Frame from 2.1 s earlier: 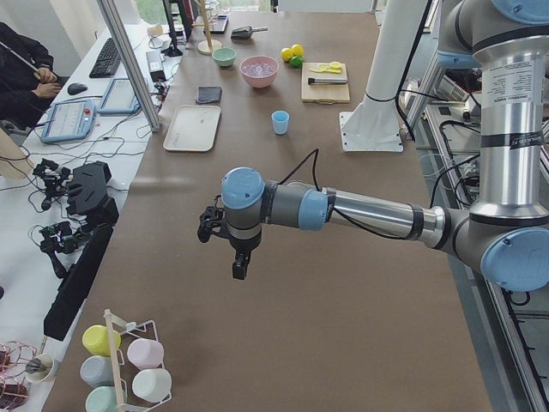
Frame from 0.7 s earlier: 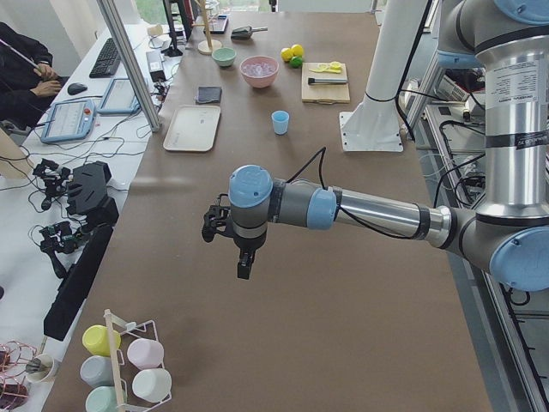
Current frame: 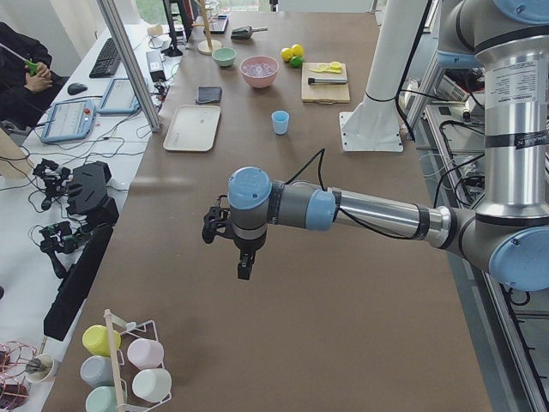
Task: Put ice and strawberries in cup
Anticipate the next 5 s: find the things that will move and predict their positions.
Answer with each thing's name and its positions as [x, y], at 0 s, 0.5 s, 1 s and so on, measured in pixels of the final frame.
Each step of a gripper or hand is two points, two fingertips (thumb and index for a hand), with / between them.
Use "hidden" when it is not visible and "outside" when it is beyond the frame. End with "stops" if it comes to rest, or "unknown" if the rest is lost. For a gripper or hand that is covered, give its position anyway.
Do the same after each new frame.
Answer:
person's left hand: [34, 67]/[36, 75] [37, 70]/[40, 79] [40, 73]/[44, 82] [43, 76]/[49, 86] [44, 76]/[49, 87] [47, 78]/[53, 88] stops
person's right hand: [39, 75]/[50, 81] [41, 79]/[52, 84] [43, 82]/[54, 87] [45, 86]/[56, 91] [46, 87]/[56, 92] [49, 89]/[57, 95] stops
robot's right gripper: [275, 15]/[272, 8] [275, 16]/[272, 10] [274, 19]/[270, 13] [267, 30]/[261, 24] [262, 55]/[255, 48] [265, 72]/[257, 66] [261, 73]/[254, 67] [261, 74]/[254, 68] [261, 74]/[257, 71] [261, 70]/[258, 68] [277, 87]/[275, 85]

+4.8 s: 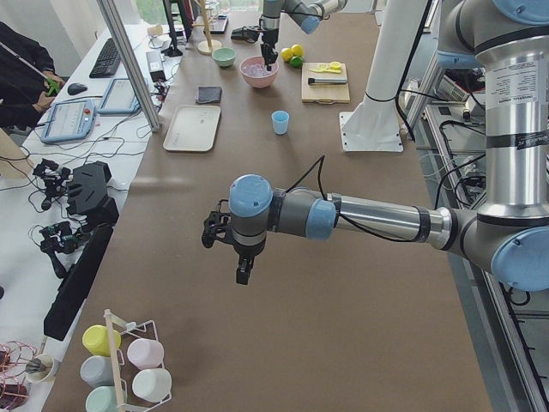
robot's right gripper: [269, 75]/[266, 73] [286, 102]/[285, 100] [287, 115]/[286, 113] [284, 117]/[283, 114] [277, 110]/[276, 102] [264, 82]/[262, 75] [266, 72]/[263, 64] [268, 72]/[264, 63] [271, 75]/[267, 67] [273, 75]/[269, 68] [275, 75]/[272, 69]

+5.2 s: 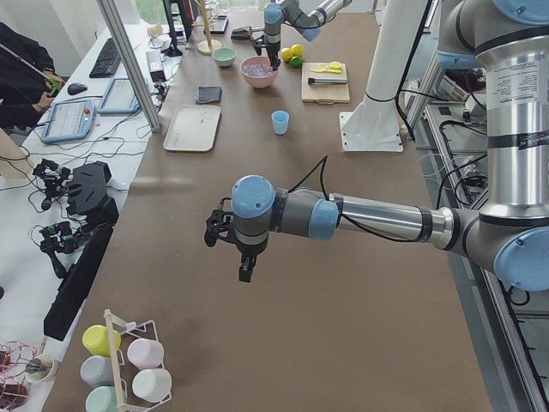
robot's right gripper: [274, 73]/[272, 70] [273, 73]/[271, 69] [273, 67]/[271, 63] [272, 71]/[270, 68] [281, 98]/[281, 96] [285, 112]/[284, 110] [285, 115]/[284, 112] [286, 116]/[284, 110] [280, 107]/[279, 102] [268, 86]/[269, 79] [264, 74]/[261, 67]

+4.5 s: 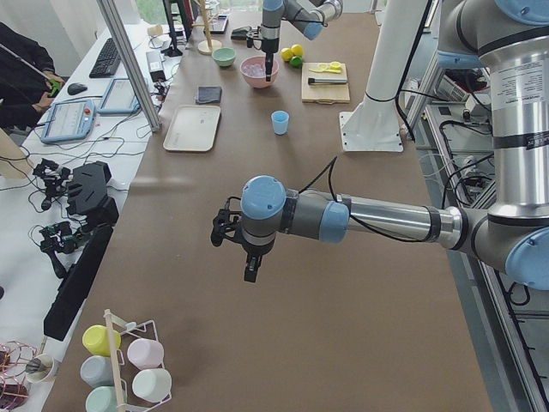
robot's right gripper: [268, 86]/[268, 79] [264, 74]/[261, 67] [263, 70]/[258, 62] [265, 72]/[259, 64] [269, 73]/[263, 65] [270, 74]/[264, 67] [269, 74]/[264, 68] [267, 72]/[265, 69] [264, 66]/[262, 63] [272, 79]/[271, 77] [281, 112]/[280, 109]

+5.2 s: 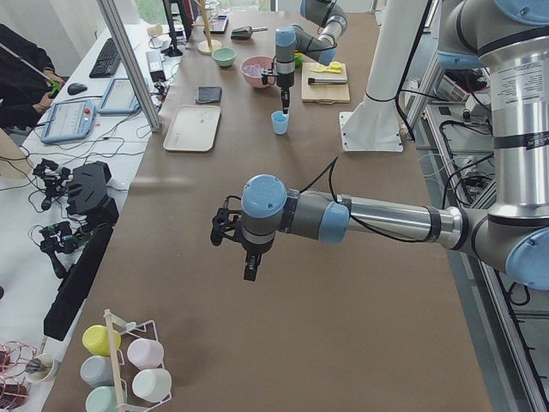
robot's left gripper: [250, 274]/[257, 244] [244, 258]/[248, 230] [238, 230]/[241, 207] [238, 217]/[243, 198] [238, 216]/[243, 200] [242, 216]/[247, 202] [244, 217]/[248, 207] [251, 205]/[253, 199] [258, 155]/[258, 149] [278, 118]/[276, 112] [283, 114]/[282, 109]
robot's right gripper: [285, 117]/[284, 115] [283, 118]/[283, 113] [274, 95]/[274, 88] [274, 71]/[272, 64] [274, 61]/[272, 54] [274, 61]/[272, 53] [274, 61]/[272, 54] [274, 60]/[272, 53] [274, 57]/[271, 50] [275, 42]/[270, 35] [276, 38]/[271, 31]

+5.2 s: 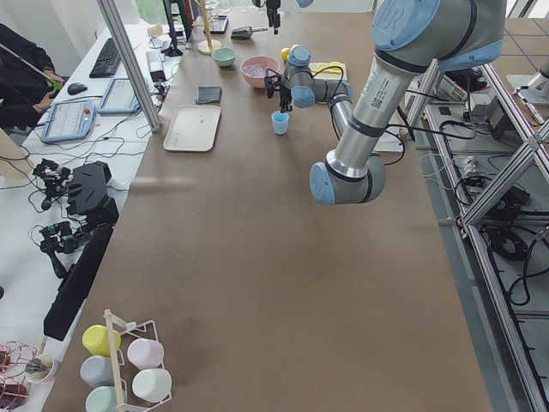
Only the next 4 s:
person's left hand: [49, 79]/[57, 88] [49, 79]/[57, 88] [49, 79]/[57, 88] [49, 79]/[57, 88] [50, 80]/[58, 88] [51, 80]/[59, 88] [40, 69]/[48, 77] [29, 58]/[35, 65] [22, 51]/[27, 58]
person's right hand: [51, 93]/[57, 99] [51, 93]/[57, 99] [51, 93]/[57, 99] [52, 93]/[57, 99] [52, 93]/[57, 99] [52, 94]/[57, 99] [42, 82]/[49, 87] [31, 70]/[41, 75] [25, 63]/[36, 67]
robot's left gripper: [283, 114]/[282, 108] [280, 118]/[277, 102] [261, 128]/[261, 112] [232, 184]/[241, 166] [251, 274]/[261, 247] [261, 301]/[269, 270] [262, 302]/[270, 271] [259, 300]/[267, 269] [258, 300]/[266, 269]
robot's right gripper: [276, 38]/[271, 31] [276, 37]/[271, 30] [274, 31]/[269, 24] [273, 22]/[268, 14] [275, 13]/[271, 6] stops

